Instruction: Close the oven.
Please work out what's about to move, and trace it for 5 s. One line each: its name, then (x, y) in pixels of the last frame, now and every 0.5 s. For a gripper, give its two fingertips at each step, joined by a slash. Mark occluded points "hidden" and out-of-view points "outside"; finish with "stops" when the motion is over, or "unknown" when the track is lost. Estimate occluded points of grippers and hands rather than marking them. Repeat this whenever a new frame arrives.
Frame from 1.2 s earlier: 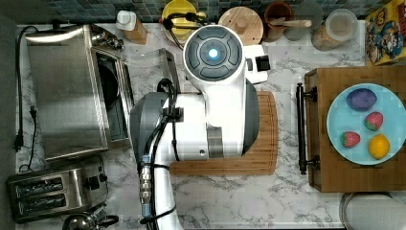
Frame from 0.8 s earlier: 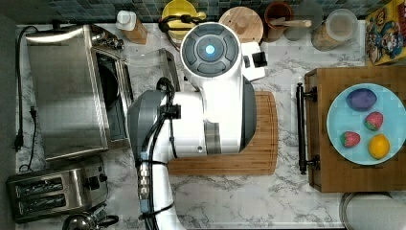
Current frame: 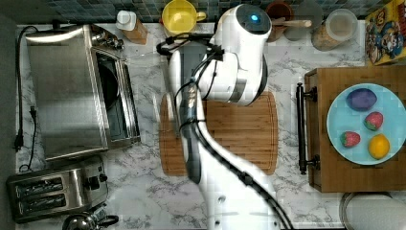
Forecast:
gripper: (203, 85)/(198, 85) (205, 84)/(200, 85) (204, 75)/(200, 76) (204, 80)/(200, 80) (199, 93)/(195, 93) (195, 89)/(191, 89) (189, 89)/(185, 90) (183, 88)/(179, 88) (185, 89)/(181, 90) (183, 96)/(179, 97) (183, 96)/(178, 96)

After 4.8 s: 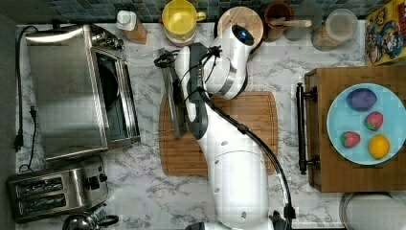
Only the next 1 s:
gripper: (183, 96)/(179, 96) (182, 96)/(178, 96) (174, 94)/(169, 95)

